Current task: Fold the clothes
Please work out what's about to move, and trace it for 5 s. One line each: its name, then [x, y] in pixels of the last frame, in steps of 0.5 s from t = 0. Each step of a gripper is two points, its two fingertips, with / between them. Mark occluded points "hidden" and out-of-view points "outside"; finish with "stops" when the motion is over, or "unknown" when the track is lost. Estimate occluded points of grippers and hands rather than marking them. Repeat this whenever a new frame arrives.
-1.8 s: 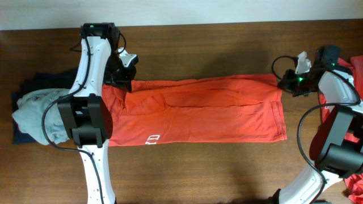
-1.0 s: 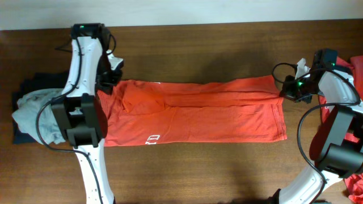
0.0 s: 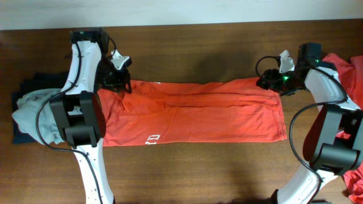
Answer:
robot's left gripper: [122, 92]/[132, 92] [151, 102]/[152, 102] [136, 107]/[145, 111] [100, 79]/[113, 78] [105, 98]/[122, 94] [129, 109]/[137, 105] [123, 107]/[123, 107] [115, 112]/[116, 111] [106, 115]/[122, 107] [98, 91]/[121, 84] [83, 77]/[112, 71]
robot's right gripper: [257, 84]/[269, 87] [257, 84]/[269, 88] [256, 84]/[270, 88] [255, 86]/[270, 91] [253, 89]/[271, 95] [253, 88]/[271, 96] [253, 88]/[271, 96] [256, 88]/[275, 95] [269, 91]/[287, 98] [262, 98]/[275, 106] [255, 101]/[262, 104]

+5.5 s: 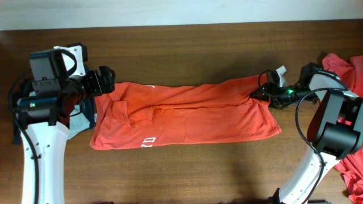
orange T-shirt: [184, 114] [191, 113] [224, 109] [206, 111] [196, 111] [189, 112] [189, 112] [198, 111] [208, 110] [213, 110] [208, 110]
robot's right gripper: [250, 96]/[258, 102] [260, 102]/[260, 102] [303, 87]/[303, 87] [246, 87]/[246, 87] [209, 88]/[210, 88] [189, 90]/[190, 90] [189, 90]/[190, 90] [241, 85]/[241, 85] [300, 82]/[300, 83] [275, 79]/[276, 79] [229, 90]/[242, 87]

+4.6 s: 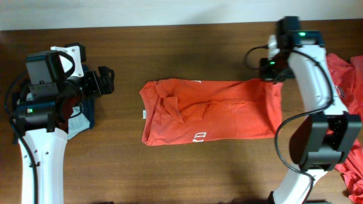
robot's right gripper: [262, 80]/[265, 80] [233, 88]/[248, 86] [261, 83]/[275, 84] [252, 93]/[260, 93] [247, 105]/[247, 105] [227, 118]/[236, 117] [226, 82]/[238, 82] [219, 93]/[231, 95] [219, 94]/[232, 96] [229, 100]/[230, 100] [220, 106]/[242, 106]

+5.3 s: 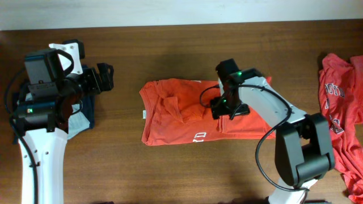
orange T-shirt: [208, 109] [208, 109] [207, 109] [205, 111] [205, 111] [205, 111] [205, 111] [209, 111] [202, 111] [179, 110] [175, 106]
robot's left gripper: [80, 73]/[110, 68] [80, 73]/[110, 68] [80, 73]/[110, 68] [80, 73]/[110, 68] [83, 83]/[113, 78] [119, 99]/[142, 95] [139, 110]/[159, 109] [161, 104]/[179, 103] [173, 104]/[181, 103] [148, 106]/[149, 106] [120, 98]/[122, 97]
robot's right gripper: [214, 117]/[234, 114] [221, 131]/[230, 129] [225, 127]/[226, 127] [211, 134]/[219, 131] [219, 125]/[239, 122] [238, 111]/[259, 116] [245, 107]/[265, 115] stops

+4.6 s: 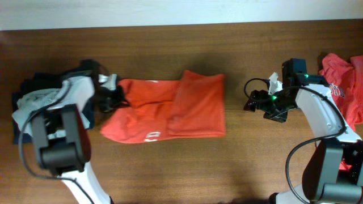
orange T-shirt: [170, 108] [177, 105] [183, 102] [184, 103] [184, 103] [184, 104] [184, 104] stops
robot's left gripper: [129, 105]/[130, 105] [129, 91]/[131, 91] [178, 84]/[180, 85] [183, 90]/[204, 96] [166, 74]/[187, 78] [172, 100]/[172, 100] [215, 125]/[215, 125] [178, 77]/[183, 78] [200, 81]/[204, 83] [218, 85]/[226, 88] [163, 82]/[169, 83]
robot's right gripper: [245, 108]/[264, 116] [245, 109]/[264, 116] [253, 105]/[270, 117] [257, 103]/[272, 116] stops

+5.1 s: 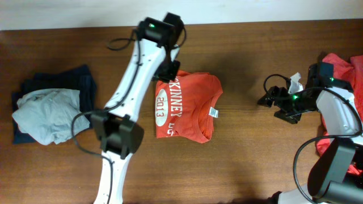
orange T-shirt: [187, 105] [187, 105] [187, 105] [187, 105] [187, 105] [188, 105] [188, 107] [188, 107] [188, 107] [188, 107] [200, 107]
robot's left gripper: [158, 78]/[165, 80] [117, 76]/[133, 78] [140, 104]/[156, 106] [153, 112]/[167, 115] [152, 109]/[166, 113] [154, 115]/[166, 119] [149, 118]/[167, 123] [112, 103]/[138, 102] [127, 103]/[147, 99] [155, 108]/[171, 99] [173, 104]/[186, 97]
robot's right gripper: [259, 103]/[274, 114] [243, 113]/[260, 120] [205, 135]/[221, 131] [203, 140]/[212, 137] [204, 139]/[205, 139] [217, 139]/[218, 138] [217, 139]/[239, 134] [218, 125]/[242, 125] [236, 116]/[260, 120] stops

